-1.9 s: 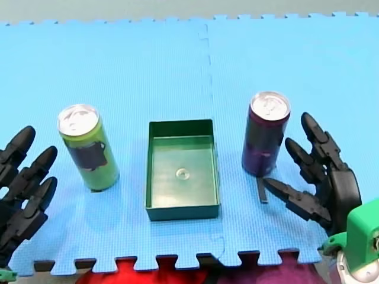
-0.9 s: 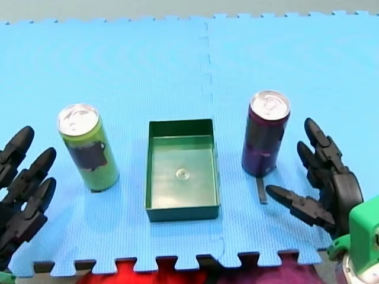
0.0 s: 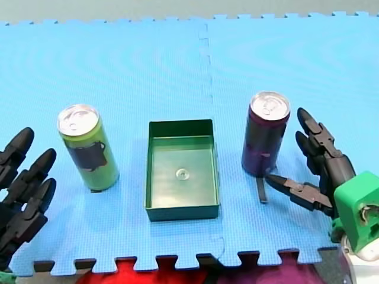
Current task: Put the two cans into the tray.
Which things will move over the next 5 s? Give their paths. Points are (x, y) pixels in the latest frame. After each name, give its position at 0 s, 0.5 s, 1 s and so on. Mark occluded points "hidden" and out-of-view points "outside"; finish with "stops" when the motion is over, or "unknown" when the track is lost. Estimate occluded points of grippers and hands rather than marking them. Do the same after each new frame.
robot's left hand: (41, 165) (38, 165) (38, 165) (38, 165) (37, 165) (37, 165) (37, 164) (33, 163) (31, 163) (28, 165) (27, 166)
robot's right hand: (282, 155) (280, 147) (276, 143) (271, 142) (267, 144) (260, 154) (259, 154) (260, 150) (260, 138) stops

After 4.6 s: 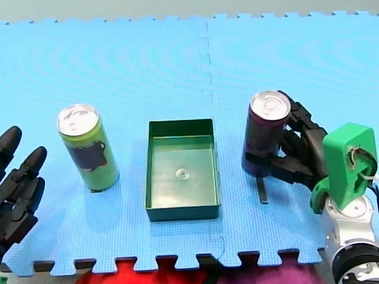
purple can: (264, 133) (259, 133) (254, 133) (248, 131) (249, 131) (255, 128) (249, 106) (243, 94) (230, 86) (207, 94) (194, 108)
robot's left hand: (28, 165) (27, 166) (27, 166) (27, 167) (25, 167) (19, 167) (18, 169) stops
robot's right hand: (259, 137) (257, 139) (250, 136) (244, 134) (240, 133) (245, 130) (234, 108) (226, 97) (214, 90) (189, 101) (178, 114)

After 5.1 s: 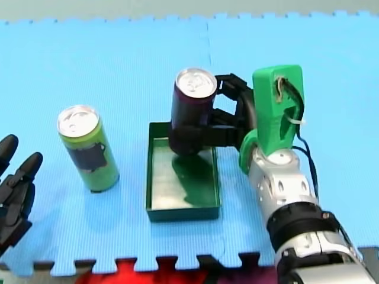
purple can: (191, 111) (191, 104) (191, 107) (193, 115) (196, 121) (197, 124) (197, 126) (194, 126) (194, 125) (193, 122) (194, 119)
robot's left hand: (21, 170) (21, 171) (17, 172) (14, 173) (13, 175) (10, 178) (9, 178) (11, 177) stops
robot's right hand: (179, 116) (179, 110) (179, 110) (186, 124) (187, 128) (185, 131) (186, 131) (188, 132) (189, 134) (194, 129) (198, 88)

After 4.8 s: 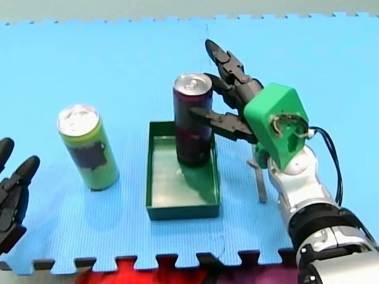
robot's left hand: (13, 175) (13, 175) (11, 175) (11, 175) (9, 174) (7, 172) (8, 171) (20, 163) (35, 166) (46, 173) (53, 170)
robot's right hand: (198, 89) (201, 95) (205, 104) (215, 110) (230, 111) (245, 108) (276, 138) (277, 146) (276, 150) stops

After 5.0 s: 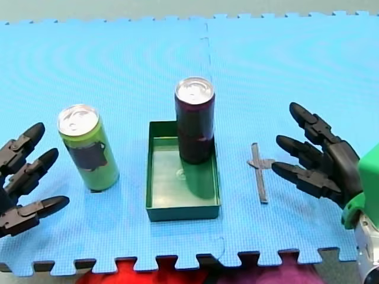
robot's left hand: (53, 170) (57, 164) (67, 157) (74, 157) (77, 155) (79, 148) (75, 148) (76, 140) (76, 133) (81, 132) (86, 136)
robot's right hand: (279, 149) (280, 151) (283, 151) (284, 151) (285, 151) (286, 152) (289, 151) (291, 150) (291, 149) (293, 150) (295, 149)

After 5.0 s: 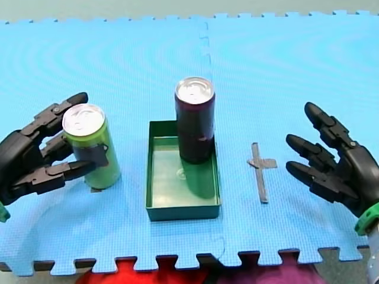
robot's left hand: (86, 136) (87, 135) (86, 135) (82, 135) (78, 138) (77, 139) (77, 137) (77, 141) (80, 142) (82, 139) (85, 138)
robot's right hand: (295, 149) (296, 147) (297, 148) (296, 147) (296, 148) (297, 147) (298, 146) (300, 145) (302, 144) (303, 142) (304, 141)

